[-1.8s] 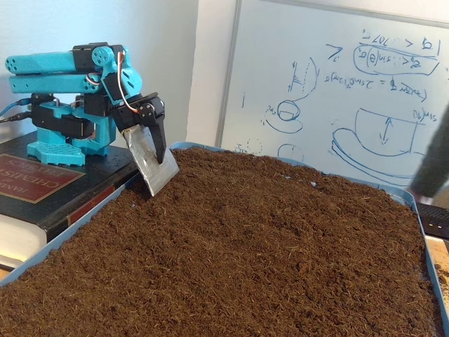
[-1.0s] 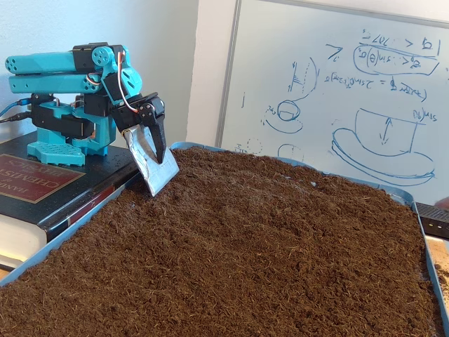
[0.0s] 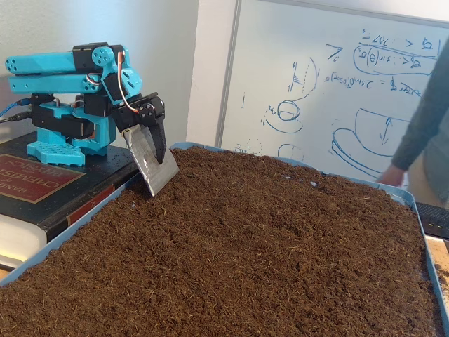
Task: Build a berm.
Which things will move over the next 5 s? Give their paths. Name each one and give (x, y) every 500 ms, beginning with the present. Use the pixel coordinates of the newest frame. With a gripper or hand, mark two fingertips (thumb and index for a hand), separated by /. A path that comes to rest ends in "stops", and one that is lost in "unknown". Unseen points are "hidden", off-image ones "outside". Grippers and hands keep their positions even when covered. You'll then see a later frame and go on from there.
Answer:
human hand: (391, 194)/(377, 199) (353, 188)/(340, 194) outside outside outside outside outside outside outside outside outside

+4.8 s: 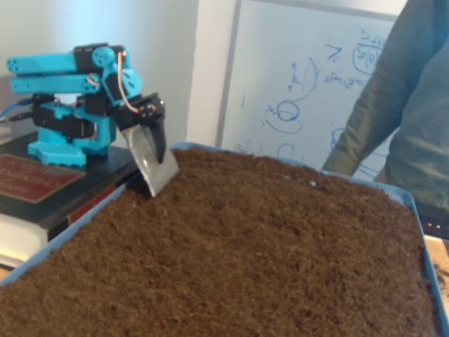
silver scoop blade: (152, 160) (152, 160) (152, 160) (152, 160) (152, 159) (152, 158) (168, 131) (182, 121) (188, 130) (189, 144) (190, 158)
black robot gripper: (161, 164)/(154, 166) (161, 164)/(154, 166) (161, 164)/(154, 166) (161, 164)/(154, 166) (161, 163)/(154, 165) (161, 161)/(154, 163) (177, 136)/(170, 138) (189, 129)/(182, 128) (193, 140)/(186, 138) (195, 155)/(187, 152) (196, 171)/(188, 167)
human hand: outside outside outside (342, 183)/(323, 184) (354, 188)/(338, 192) (357, 189)/(342, 195) (355, 187)/(339, 193) (353, 186)/(337, 192) (354, 186)/(337, 192) (355, 187)/(339, 193) (357, 188)/(341, 194)

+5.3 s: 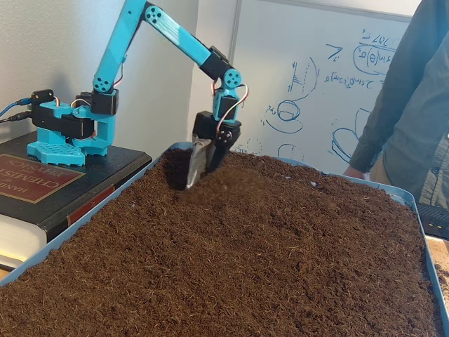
silver scoop blade: (200, 163) (224, 171) (237, 175) (265, 172) (286, 169) (219, 146) (166, 163) (176, 179) (192, 190) (221, 193) (262, 182)
black robot gripper: (207, 173)/(199, 171) (232, 182)/(223, 180) (246, 186)/(236, 184) (275, 181)/(266, 181) (297, 177)/(288, 178) (223, 156)/(216, 153) (171, 174)/(162, 170) (184, 190)/(174, 187) (198, 204)/(189, 200) (230, 206)/(219, 203) (271, 196)/(262, 194)

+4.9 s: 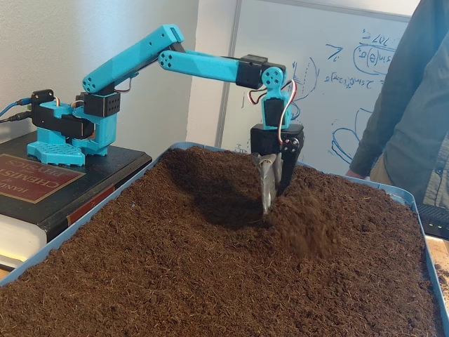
silver scoop blade: (269, 182) (233, 185) (197, 187) (166, 194) (168, 209) (184, 217) (219, 214) (260, 186) (220, 163) (172, 184) (164, 207)
black robot gripper: (278, 196)/(269, 194) (242, 196)/(233, 194) (206, 195)/(197, 193) (176, 201)/(166, 199) (177, 221)/(167, 218) (193, 230)/(183, 227) (230, 226)/(220, 224) (272, 196)/(262, 196) (229, 172)/(221, 170) (179, 193)/(171, 190) (171, 218)/(163, 214)

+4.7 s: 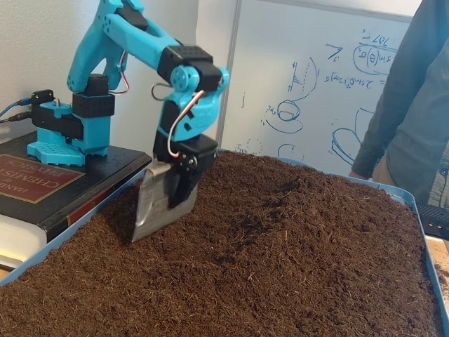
silver scoop blade: (163, 199) (164, 213) (164, 228) (166, 236) (180, 236) (229, 227) (243, 200) (278, 161) (319, 183) (325, 226) (320, 252)
black robot gripper: (170, 208)/(162, 204) (172, 225)/(163, 221) (173, 243)/(164, 238) (175, 251)/(166, 247) (192, 253)/(182, 248) (243, 246)/(233, 242) (254, 215)/(245, 213) (288, 169)/(280, 170) (333, 187)/(324, 191) (339, 227)/(329, 231) (334, 256)/(324, 260)

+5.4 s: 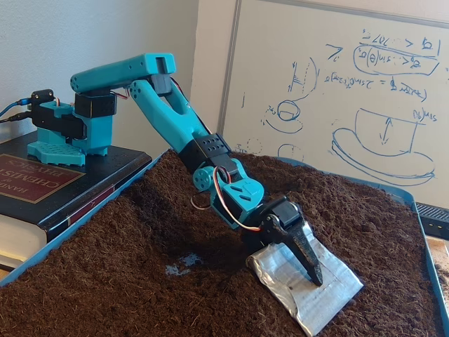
silver scoop blade: (306, 279) (291, 270) (275, 259) (270, 238) (324, 192) (357, 182) (345, 229) (334, 248) (328, 247) (317, 243) (302, 237)
black robot gripper: (320, 285)/(310, 287) (303, 279)/(294, 279) (285, 269)/(276, 268) (278, 247)/(271, 246) (337, 195)/(329, 198) (372, 184)/(364, 188) (358, 229)/(349, 233) (346, 248)/(337, 252) (338, 248)/(330, 251) (327, 245)/(318, 247) (311, 241)/(303, 242)

